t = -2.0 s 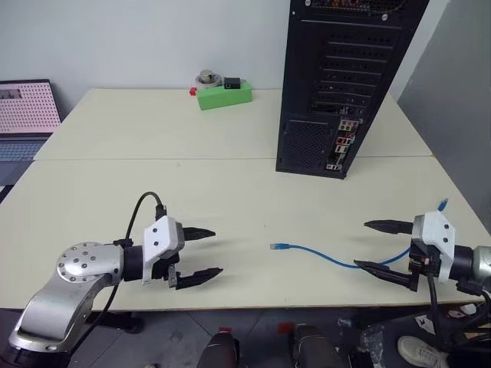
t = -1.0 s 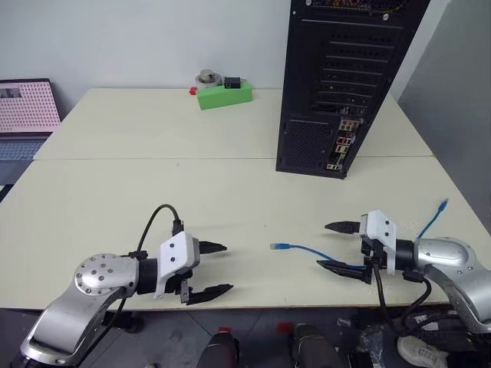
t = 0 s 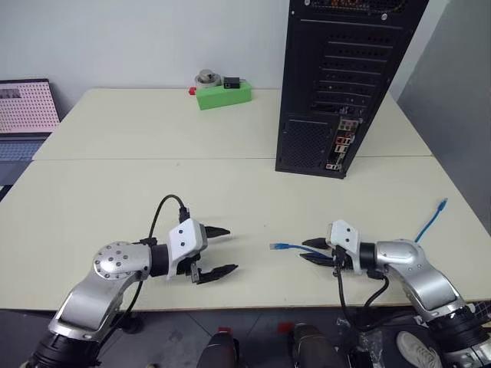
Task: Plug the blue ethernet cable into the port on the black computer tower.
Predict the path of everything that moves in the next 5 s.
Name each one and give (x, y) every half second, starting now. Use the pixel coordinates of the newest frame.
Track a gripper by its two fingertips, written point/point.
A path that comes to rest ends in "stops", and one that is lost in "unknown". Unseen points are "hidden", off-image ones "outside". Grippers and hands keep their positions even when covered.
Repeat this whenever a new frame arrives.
blue ethernet cable: (369, 263) (360, 253) (354, 249) (353, 250) (352, 249) (354, 249) (354, 249) (358, 253) stops
left gripper: (230, 232)/(239, 266) (248, 224)/(255, 256) (259, 226)/(264, 251) (263, 237)/(262, 240) (262, 237)/(260, 241) (259, 232)/(261, 249) (261, 237)/(261, 244) (267, 230)/(265, 238) (272, 224)/(270, 232) (271, 221)/(269, 228) (269, 219)/(267, 227)
right gripper: (302, 243)/(299, 255) (290, 238)/(290, 241) (285, 237)/(285, 241) (285, 238)/(284, 241) (284, 236)/(284, 241) (286, 235)/(286, 240) (286, 235)/(286, 240) (288, 227)/(284, 238) (289, 219)/(282, 237) (278, 217)/(271, 232) (275, 221)/(274, 226)

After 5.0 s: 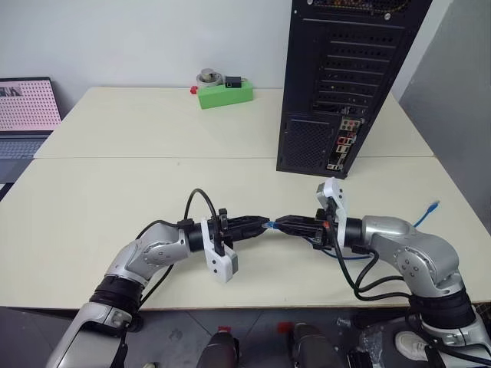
blue ethernet cable: (359, 256) (359, 257) (358, 258) (360, 256) (366, 246) (373, 237) (373, 232) (373, 231) (370, 230) stops
left gripper: (269, 219)/(267, 227) (270, 218)/(267, 226) (270, 218)/(267, 226) (270, 214)/(268, 223) (269, 189)/(275, 202) (267, 165)/(282, 181) (274, 159)/(292, 177) stops
right gripper: (275, 221)/(274, 226) (277, 220)/(274, 226) (279, 221)/(274, 227) (286, 217)/(280, 222) (312, 188)/(307, 192) (338, 159)/(333, 162) (344, 148)/(339, 151) (344, 145)/(338, 148) (341, 144)/(336, 146) stops

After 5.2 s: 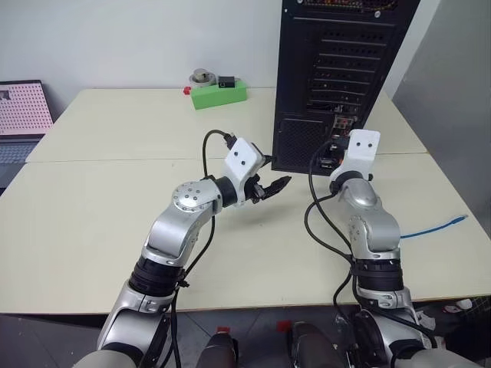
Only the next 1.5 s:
left gripper: (274, 158)/(292, 176) (273, 158)/(291, 176) (270, 157)/(288, 175) (263, 156)/(279, 173)
right gripper: (341, 140)/(335, 142) (337, 137)/(332, 140) (337, 140)/(328, 142) (345, 148)/(328, 151)

